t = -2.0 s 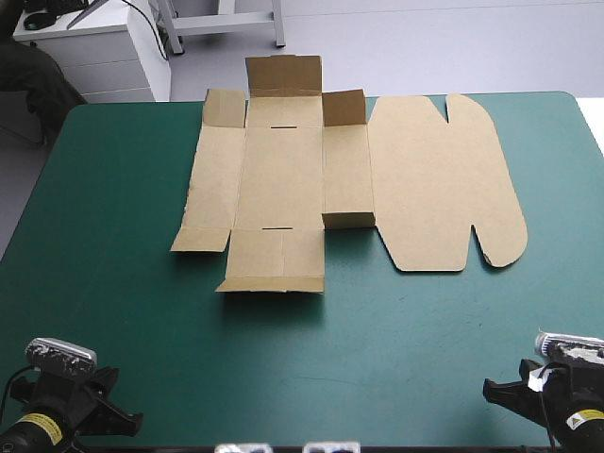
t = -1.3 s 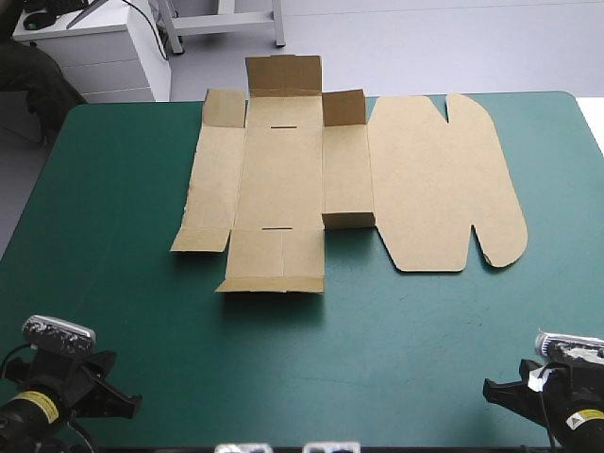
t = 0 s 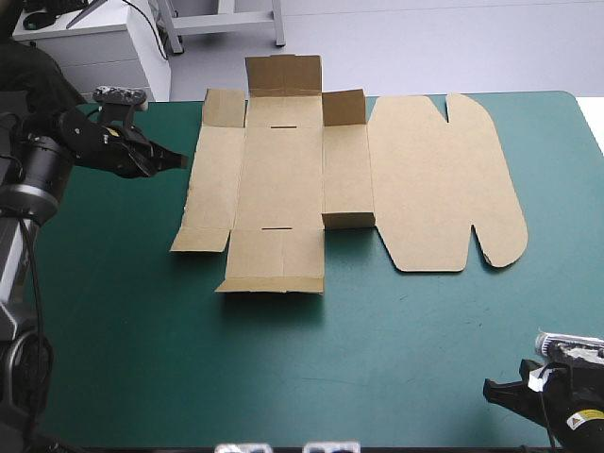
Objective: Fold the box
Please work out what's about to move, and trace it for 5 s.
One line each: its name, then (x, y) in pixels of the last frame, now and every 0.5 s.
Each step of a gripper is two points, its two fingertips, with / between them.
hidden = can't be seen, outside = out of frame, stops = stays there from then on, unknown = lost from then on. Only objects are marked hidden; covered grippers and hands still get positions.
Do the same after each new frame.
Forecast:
brown cardboard box: (351, 179) (351, 179) (351, 179) (351, 179) (351, 179) (351, 179) (352, 179) (358, 179) (363, 179) (368, 192) (372, 229)
left gripper: (186, 161)/(156, 172) (174, 139)/(167, 155) (176, 152)/(173, 175) (175, 157)/(168, 185) (182, 155)/(178, 185) (182, 167)/(185, 194) (195, 181)/(208, 199) (207, 183)/(219, 200) (220, 185)/(230, 200) (232, 185)/(241, 198) (244, 182)/(252, 192)

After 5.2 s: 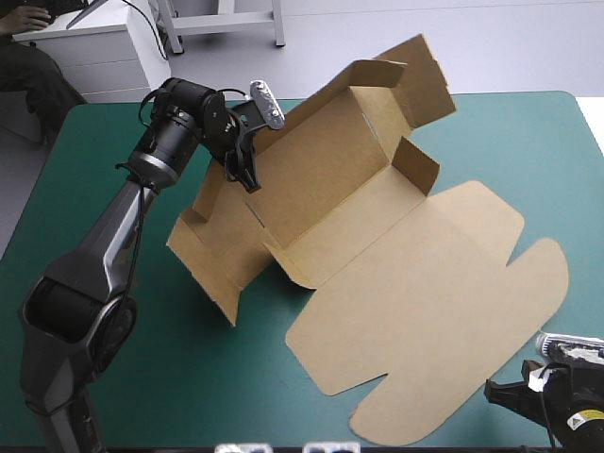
brown cardboard box: (374, 243) (357, 287) (378, 309) (385, 311) (388, 310) (389, 310) (389, 310) (389, 310) (385, 310) (382, 311) (380, 312)
left gripper: (249, 181)/(256, 190) (270, 198)/(276, 207) (306, 210)/(309, 223) (317, 198)/(319, 215) (317, 193)/(318, 211) stops
right gripper: (486, 389)/(524, 364) (485, 389)/(524, 364) (487, 387)/(525, 358) (495, 372)/(534, 338) (513, 306)/(550, 279) (535, 206)/(566, 196) (515, 175)/(537, 178) (493, 147)/(506, 164) (490, 165)/(500, 178) (484, 189)/(493, 197) (471, 225)/(480, 229)

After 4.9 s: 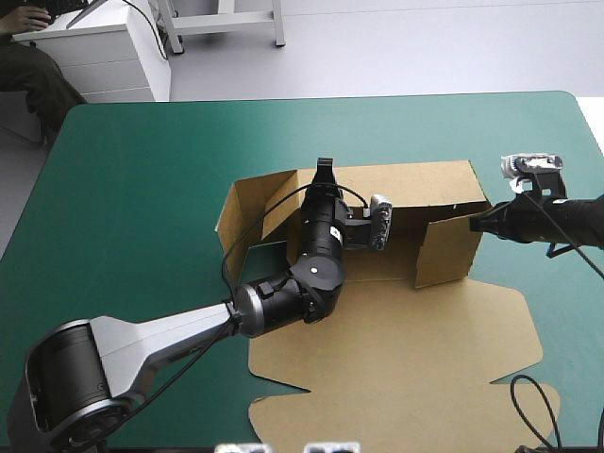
brown cardboard box: (380, 311) (378, 312) (377, 312) (378, 312) (383, 307) (386, 303) (386, 303) (387, 302) (374, 299) (360, 298) (338, 301)
left gripper: (322, 194)/(323, 212) (321, 194)/(322, 212) (321, 194)/(322, 212) (322, 194)/(323, 212) (322, 194)/(323, 212) (324, 191)/(325, 212) (339, 177)/(335, 219) (407, 225)/(402, 259) (293, 198)/(210, 179) (178, 172)/(46, 122) (104, 173)/(78, 207)
right gripper: (471, 223)/(480, 226) (473, 232)/(479, 245) (474, 241)/(478, 262) (468, 245)/(477, 267) (461, 217)/(469, 242) (466, 205)/(467, 230) (468, 203)/(468, 227) (471, 203)/(469, 225) (445, 200)/(451, 210) (420, 196)/(433, 196) (406, 179)/(425, 193)

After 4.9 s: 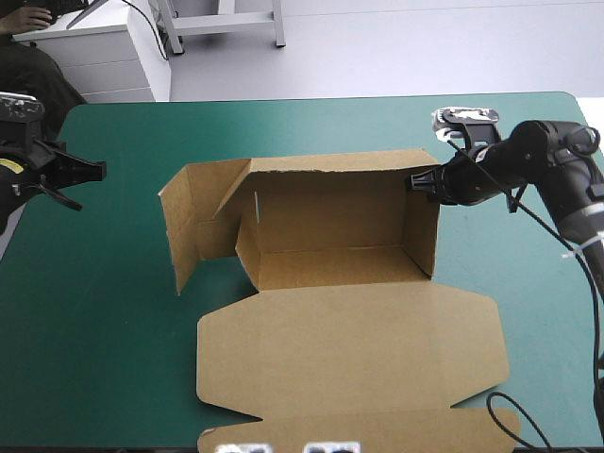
brown cardboard box: (338, 301) (341, 303) (340, 299) (340, 294) (339, 288) (338, 282) (335, 272) (325, 240) (323, 224) (317, 227) (301, 232)
left gripper: (104, 171)/(80, 207) (107, 185)/(71, 207) (107, 187)/(71, 208) (107, 188)/(72, 207) (103, 181)/(77, 199) (99, 174)/(82, 191) (100, 166)/(92, 181) (130, 151)/(127, 162) (170, 137)/(170, 146) (197, 139)/(197, 147) (198, 154)/(197, 161)
right gripper: (410, 182)/(428, 195) (393, 164)/(414, 182) (393, 138)/(412, 155) (393, 118)/(411, 134) (391, 133)/(411, 150) (390, 148)/(410, 166) (391, 158)/(411, 177) (411, 133)/(421, 151) (414, 119)/(421, 136) (389, 121)/(402, 134) (367, 124)/(382, 134)

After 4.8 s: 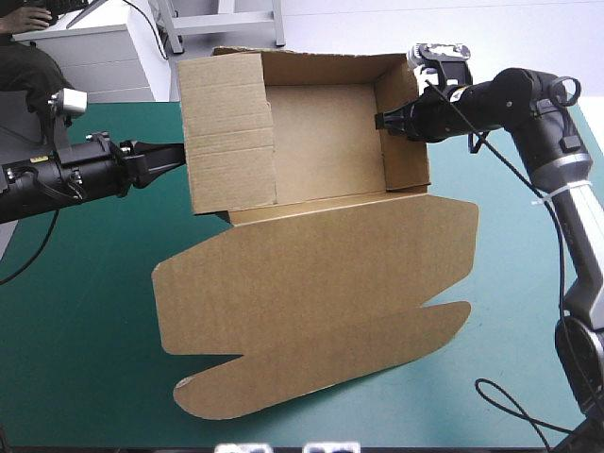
brown cardboard box: (307, 227) (295, 238) (283, 248) (266, 251) (251, 252) (261, 261) (283, 283) (287, 300) (282, 312) (281, 320) (286, 322)
left gripper: (199, 149)/(199, 157) (197, 159)/(196, 166) (194, 168)/(192, 175) (180, 180)/(174, 186) (164, 188)/(154, 195) (180, 193)/(157, 211) (218, 203)/(191, 227) (238, 213)/(215, 232) (246, 223)/(225, 236) (251, 230)/(231, 240) (253, 229)/(232, 240)
right gripper: (377, 121)/(390, 132) (356, 127)/(373, 136) (335, 133)/(357, 141) (311, 138)/(335, 144) (291, 143)/(317, 148) (301, 151)/(330, 158) (316, 167)/(346, 174) (320, 188)/(351, 197) (320, 208)/(352, 220) (320, 220)/(353, 235) (320, 218)/(352, 233)

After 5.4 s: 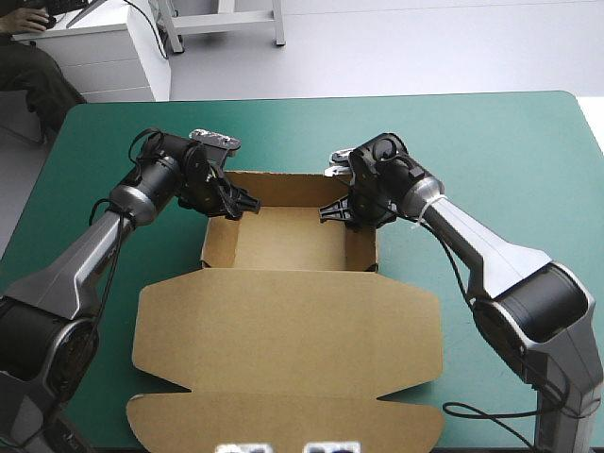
brown cardboard box: (287, 321) (290, 320) (290, 320) (290, 320) (290, 320) (291, 319) (365, 299) (442, 277) (507, 261) (511, 266) (514, 266)
left gripper: (258, 206)/(236, 218) (238, 184)/(218, 195) (188, 188)/(158, 216) (140, 278)/(98, 327) (121, 392)/(81, 421) (115, 428)/(84, 379) (114, 430)/(84, 378) (114, 431)/(84, 379) (114, 431)/(84, 379) (116, 432)/(87, 380) (119, 432)/(92, 380)
right gripper: (321, 213)/(353, 228) (317, 165)/(349, 180) (317, 161)/(349, 175) (321, 160)/(352, 176) (325, 169)/(355, 189) (322, 196)/(350, 219) (408, 183)/(435, 206) (499, 169)/(525, 191) (574, 158)/(599, 182) (577, 146)/(601, 172) (583, 117)/(602, 132)

